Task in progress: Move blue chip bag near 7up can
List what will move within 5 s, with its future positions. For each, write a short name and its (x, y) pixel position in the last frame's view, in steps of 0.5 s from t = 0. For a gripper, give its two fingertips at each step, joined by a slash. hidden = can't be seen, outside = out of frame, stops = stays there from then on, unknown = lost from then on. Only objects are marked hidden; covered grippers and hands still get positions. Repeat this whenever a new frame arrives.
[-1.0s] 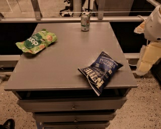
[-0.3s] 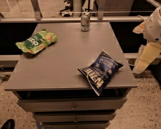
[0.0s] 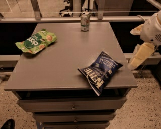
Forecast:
blue chip bag: (101, 72) (101, 72) (101, 72) (100, 70) (98, 67) (101, 59) (101, 56) (102, 51) (110, 36) (113, 25) (112, 22)
robot gripper with yellow fingers: (131, 67)/(131, 32) (121, 66)/(123, 38) (115, 69)/(118, 45) (111, 66)/(114, 52) (110, 60)/(111, 54) (112, 50)/(113, 47) (112, 48)/(113, 44) (114, 44)/(115, 41) (123, 33)/(124, 30) (126, 23)/(126, 21) (124, 19)/(125, 17)

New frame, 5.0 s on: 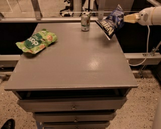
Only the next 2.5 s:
blue chip bag: (112, 22) (108, 24) (103, 26) (99, 28) (99, 31) (99, 31)
robot gripper with yellow fingers: (124, 19)/(125, 17) (119, 20)/(119, 18) (113, 21)/(114, 19) (107, 22)/(109, 19) (101, 23)/(107, 18) (103, 21)/(111, 16)

